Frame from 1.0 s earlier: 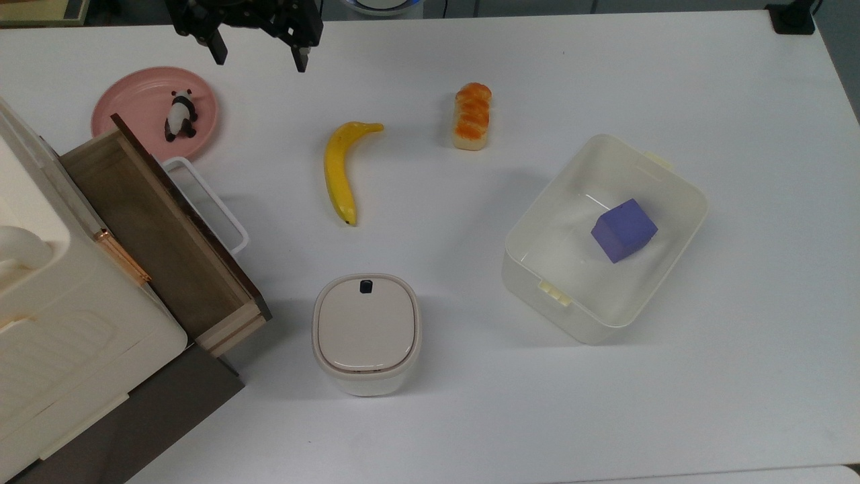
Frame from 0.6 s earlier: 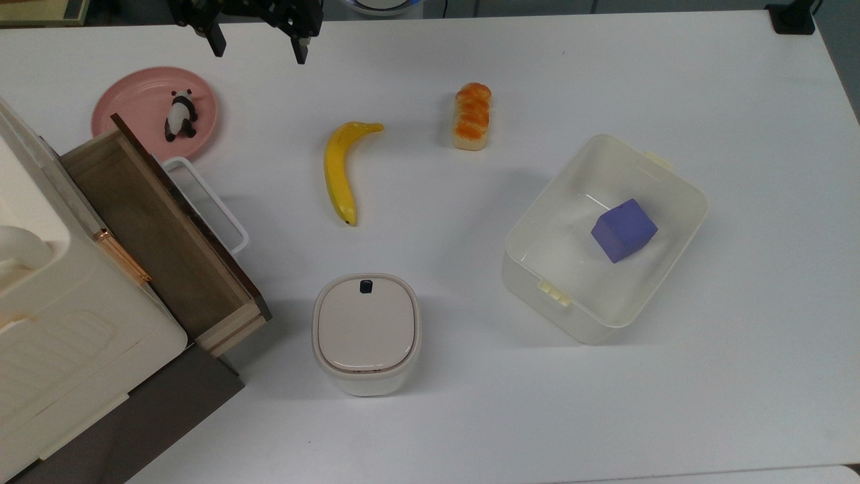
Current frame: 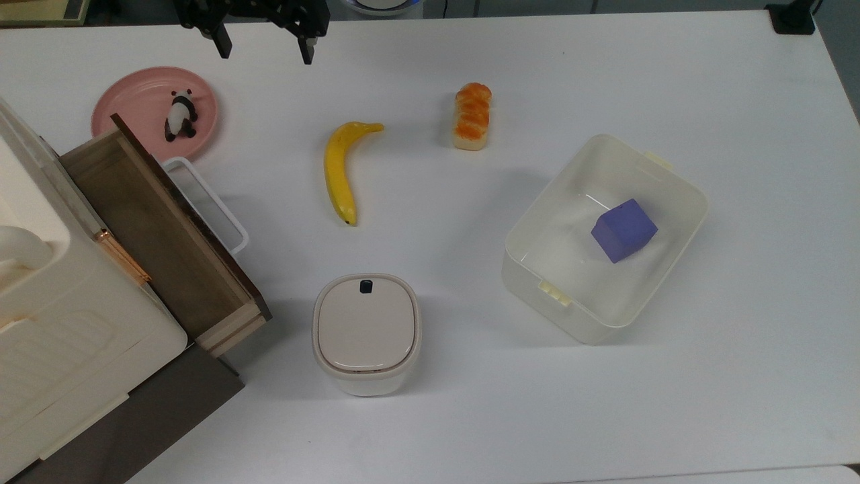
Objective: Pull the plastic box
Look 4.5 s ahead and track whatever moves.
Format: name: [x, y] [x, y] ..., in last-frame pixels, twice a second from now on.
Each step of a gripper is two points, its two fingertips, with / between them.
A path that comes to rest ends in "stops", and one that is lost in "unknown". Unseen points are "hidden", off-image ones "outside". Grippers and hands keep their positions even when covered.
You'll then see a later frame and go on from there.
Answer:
translucent plastic box: [605, 239] [605, 239] [605, 239] [605, 239] [605, 239] [605, 239] [605, 239] [600, 236] [580, 220] [579, 219]
purple cube: [623, 230] [623, 230] [623, 230] [623, 230] [623, 230] [623, 230] [623, 230] [622, 228] [594, 204] [593, 203]
black robot gripper: [226, 58]/[308, 65] [224, 56]/[306, 63] [225, 57]/[307, 63] [228, 58]/[312, 63] [340, 107]/[417, 89] [485, 180]/[542, 140] [551, 220]/[594, 174] [555, 224]/[597, 175] [509, 194]/[553, 148] [448, 150]/[496, 101]

